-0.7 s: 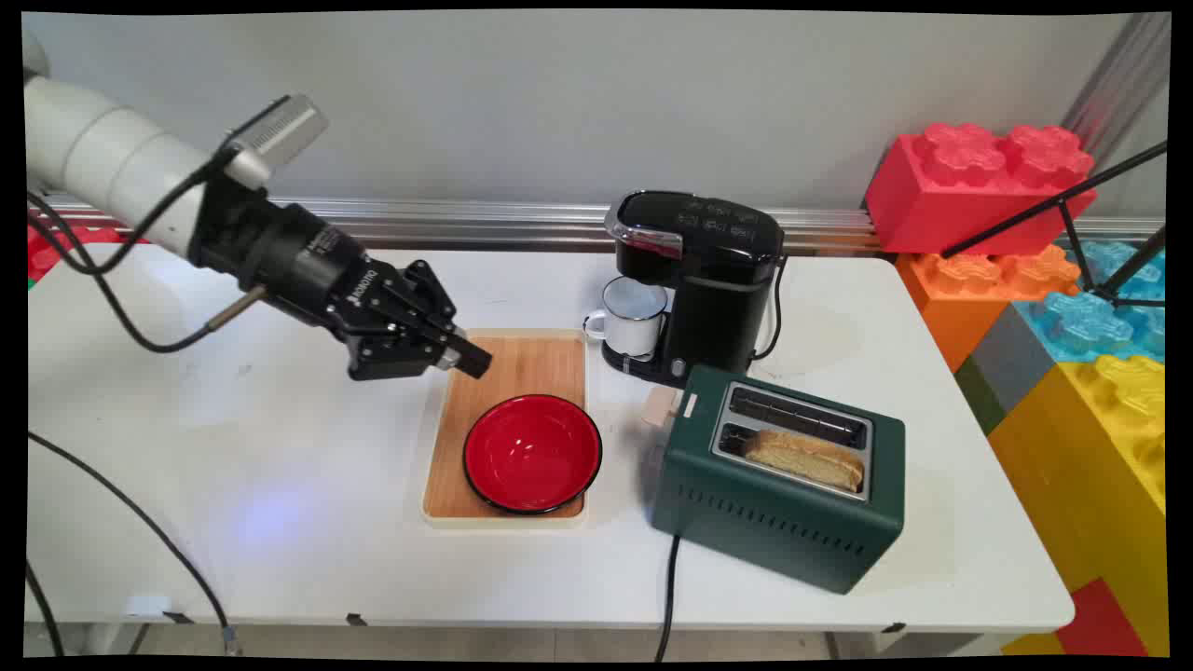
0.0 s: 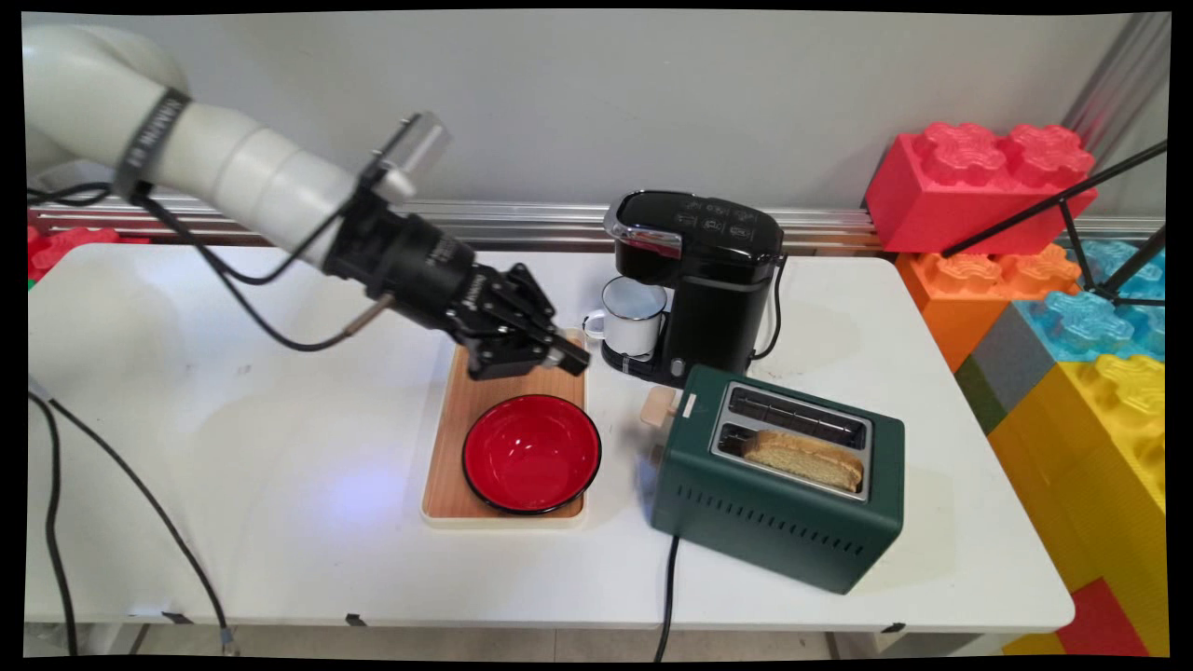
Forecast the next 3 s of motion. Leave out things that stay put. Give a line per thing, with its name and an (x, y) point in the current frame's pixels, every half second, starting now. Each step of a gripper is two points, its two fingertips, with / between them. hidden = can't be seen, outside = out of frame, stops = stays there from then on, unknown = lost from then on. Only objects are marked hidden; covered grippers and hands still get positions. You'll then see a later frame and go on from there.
wooden toaster lever: (658, 406) (658, 406) (657, 409) (657, 411) (655, 418) (652, 428) (651, 434)
black robot gripper: (582, 371)/(589, 360) (629, 383)/(636, 372) (646, 393)/(653, 382) (662, 402)/(668, 391) (665, 412)/(671, 401) (660, 423)/(665, 411) (658, 429)/(665, 417)

